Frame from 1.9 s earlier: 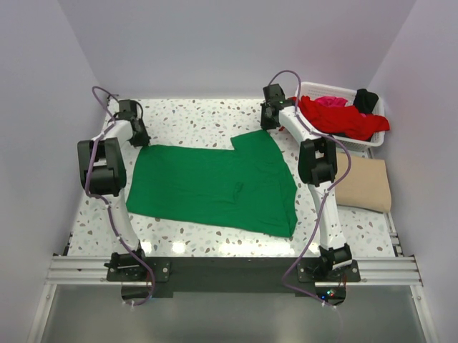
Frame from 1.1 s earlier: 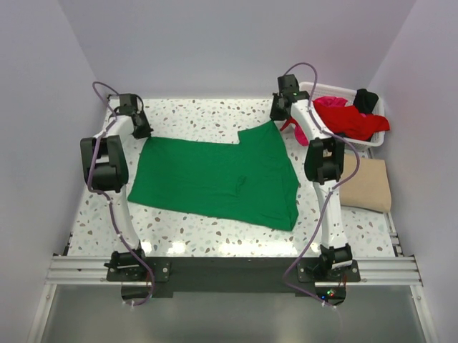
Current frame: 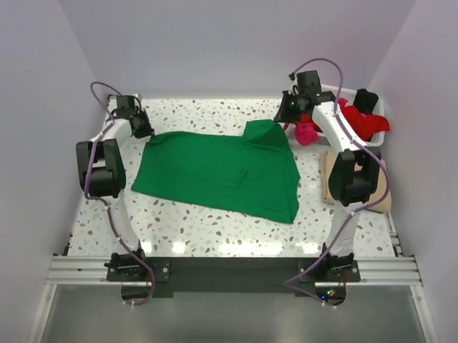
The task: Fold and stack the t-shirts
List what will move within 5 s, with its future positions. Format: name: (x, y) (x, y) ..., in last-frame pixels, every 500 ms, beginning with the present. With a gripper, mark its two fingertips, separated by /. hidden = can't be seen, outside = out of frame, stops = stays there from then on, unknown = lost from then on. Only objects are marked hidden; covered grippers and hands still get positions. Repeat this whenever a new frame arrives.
green t-shirt: (220, 171) (219, 179) (218, 183) (218, 185) stops
robot's left gripper: (153, 133)/(153, 133) (147, 138)/(147, 138) (143, 144)/(143, 144) (137, 156)/(141, 155) (138, 150)/(145, 147) (158, 150)/(164, 147) (157, 150)/(164, 148) (152, 152)/(158, 149) stops
robot's right gripper: (276, 120)/(276, 120) (281, 147)/(281, 147) (281, 167)/(281, 167) (278, 190)/(278, 190) (271, 176)/(278, 176) (251, 173)/(258, 173) (244, 179)/(249, 179) (239, 186)/(244, 186) (235, 194)/(240, 194) (234, 199)/(241, 197) (233, 200)/(238, 199)

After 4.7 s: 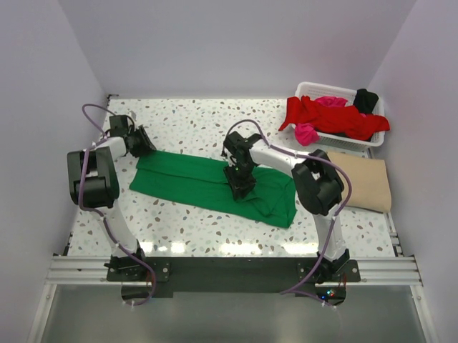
robot's right gripper: (235, 199)/(241, 197) (234, 198)/(235, 198) (234, 200)/(237, 199) (235, 203)/(241, 201) (235, 200)/(237, 199) (232, 199)/(232, 199) (227, 202)/(228, 202) (229, 199)/(234, 197) (228, 199)/(233, 197) (231, 201)/(232, 200) (227, 201)/(227, 201)

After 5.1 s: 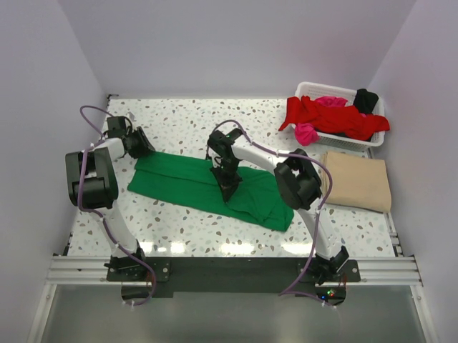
green t-shirt: (215, 189) (215, 190) (215, 190) (216, 188) (222, 175) (219, 169) (218, 168) (217, 169) (217, 171) (220, 169) (221, 167)
robot's left gripper: (148, 153)/(154, 149) (148, 153)/(154, 149) (150, 153)/(156, 150) (162, 155)/(169, 152) (154, 170)/(161, 166) (160, 164)/(168, 161) (173, 177)/(180, 175) (174, 184)/(180, 181) (192, 201)/(198, 198) (218, 212)/(224, 210) (219, 191)/(225, 189)
robot's right gripper: (226, 201)/(226, 201) (223, 203)/(225, 202) (237, 177)/(252, 179) (255, 184)/(270, 184) (252, 153)/(266, 151) (243, 136)/(257, 136) (247, 139)/(260, 139) (251, 158)/(263, 158) (244, 141)/(257, 142) (240, 134)/(254, 134) (238, 130)/(253, 129)

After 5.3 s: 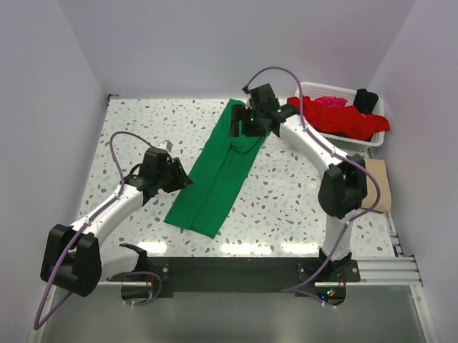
green t-shirt: (221, 166) (221, 166) (221, 166) (224, 169) (232, 174) (238, 179) stops
robot's left gripper: (185, 185)/(192, 183) (171, 187)/(180, 186) (169, 190)/(179, 189) (172, 190)/(181, 189) (193, 228)/(201, 228) (202, 241)/(211, 241) (201, 243)/(210, 243) (200, 244)/(209, 243) (200, 244)/(209, 244) (203, 246)/(209, 246) (208, 249)/(208, 249)
robot's right gripper: (229, 136)/(246, 135) (213, 231)/(230, 229) (208, 236)/(219, 235) (223, 236)/(226, 236) (257, 246)/(261, 246) (258, 250)/(265, 249) (257, 249)/(267, 249) (262, 241)/(270, 243) (259, 245)/(266, 246) (256, 248)/(261, 249) (258, 250)/(258, 250)

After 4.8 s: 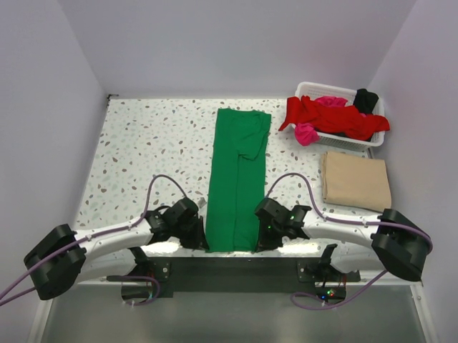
green t-shirt: (238, 179) (238, 178) (239, 167) (240, 158) (240, 154) stops
robot's left gripper: (207, 248)/(208, 248) (208, 240)/(208, 240) (211, 213)/(211, 213) (216, 175)/(216, 175) (214, 154)/(222, 152) (207, 160)/(218, 159) (199, 190)/(210, 189) (204, 190)/(215, 189) (206, 194)/(215, 194) (211, 194)/(214, 193) (212, 193)/(212, 193)
robot's right gripper: (257, 250)/(257, 250) (258, 240)/(258, 240) (259, 210)/(259, 210) (262, 178)/(262, 178) (257, 159)/(266, 161) (256, 154)/(269, 156) (265, 195)/(273, 197) (263, 196)/(269, 198) stops

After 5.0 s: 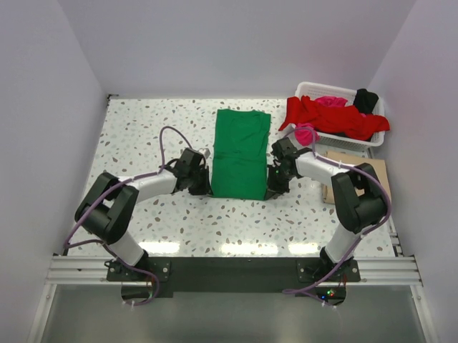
green t-shirt: (240, 154) (242, 156) (243, 172) (245, 172) (246, 169) (248, 166) (248, 164) (247, 160) stops
robot's left gripper: (212, 193)/(212, 193) (213, 194)/(213, 194) (208, 203)/(208, 203) (213, 188)/(213, 188) (217, 163)/(217, 163) (221, 146)/(221, 146) (218, 146)/(218, 146) (217, 142)/(217, 142) (207, 125)/(222, 124) (208, 156)/(222, 154) (215, 155)/(226, 154)
robot's right gripper: (266, 198)/(266, 198) (267, 198)/(267, 198) (272, 210)/(272, 210) (278, 196)/(278, 196) (278, 166)/(278, 166) (279, 147)/(279, 147) (275, 142)/(275, 142) (272, 137)/(272, 137) (256, 124)/(277, 128) (266, 144)/(284, 149) (263, 148)/(281, 152)

